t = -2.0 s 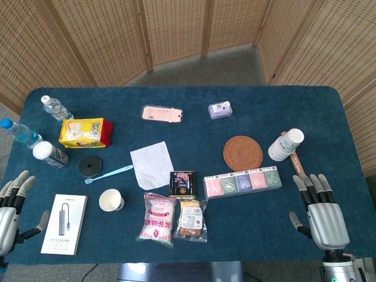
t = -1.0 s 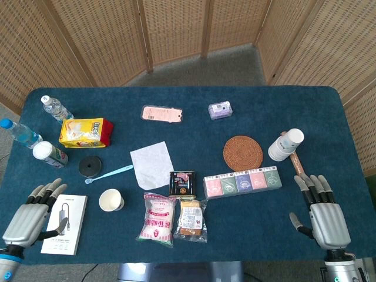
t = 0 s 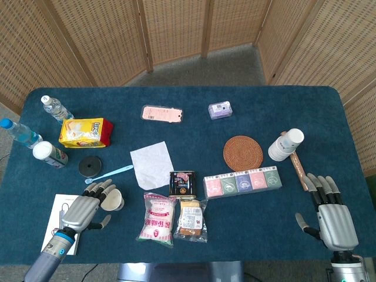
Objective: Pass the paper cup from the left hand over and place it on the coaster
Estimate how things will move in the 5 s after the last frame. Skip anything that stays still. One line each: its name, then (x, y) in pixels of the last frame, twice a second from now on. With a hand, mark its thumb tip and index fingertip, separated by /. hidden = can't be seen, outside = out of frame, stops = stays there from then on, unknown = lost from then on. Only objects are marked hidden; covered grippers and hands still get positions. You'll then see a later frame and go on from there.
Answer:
white paper cup: (112, 200) (112, 200) (112, 200) (111, 192) (119, 172) (141, 154) (165, 144) (186, 143) (200, 147) (206, 151) (210, 153)
left robot hand: (110, 216)/(115, 186) (115, 213)/(120, 184) (117, 211)/(124, 187) (116, 200)/(123, 181) (124, 180)/(130, 161) (145, 162)/(153, 144) (170, 153)/(178, 135) (190, 151)/(198, 135) (203, 155)/(211, 140) (209, 159)/(218, 142) (212, 162)/(222, 140)
right robot hand: (297, 214)/(305, 177) (298, 214)/(305, 177) (299, 214)/(307, 177) (299, 215)/(307, 178) (300, 216)/(308, 179) (301, 218)/(309, 181) (303, 219)/(312, 181) (305, 219)/(315, 181) (309, 220)/(320, 182) (315, 221)/(328, 183) (318, 221)/(332, 184)

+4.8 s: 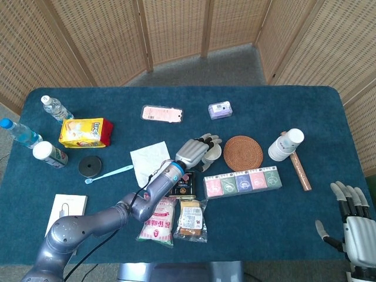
left robot hand: (212, 162)/(222, 141) (212, 162)/(224, 139) (158, 156)/(165, 127) (103, 160)/(103, 125) (65, 170)/(58, 134) (58, 172)/(49, 133) (59, 180)/(52, 141) (59, 196)/(58, 158) (58, 206)/(61, 170) (58, 208)/(61, 172) (59, 210)/(62, 175)
right robot hand: (317, 221)/(332, 184) (318, 221)/(333, 184) (308, 215)/(318, 177) (286, 206)/(290, 169) (249, 198)/(244, 161) (220, 191)/(209, 155) (206, 180)/(194, 147) (207, 173)/(196, 142) (207, 167)/(197, 139) (204, 166)/(195, 138) (202, 163)/(194, 140)

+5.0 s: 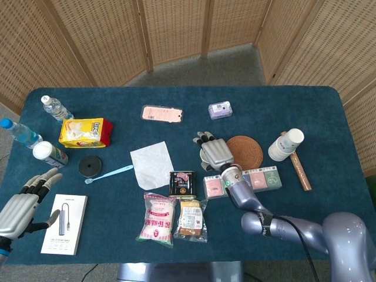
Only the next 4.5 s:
white paper cup: (210, 153) (211, 153) (220, 147) (238, 144) (245, 146) (248, 147) stops
left robot hand: (59, 210)/(62, 175) (59, 210)/(62, 175) (62, 212)/(65, 177) (64, 213)/(67, 178) (65, 214)/(69, 179) (66, 214)/(70, 179) (64, 213)/(67, 178) (53, 211)/(53, 176) (41, 207)/(38, 171) (38, 206)/(35, 170)
right robot hand: (202, 163)/(194, 140) (203, 162)/(196, 144) (212, 154)/(207, 137) (229, 150)/(225, 133) (237, 151)/(232, 133) (240, 153)/(235, 130) (237, 154)/(233, 125) (234, 151)/(231, 119) (255, 145)/(257, 110) (291, 155)/(298, 120)

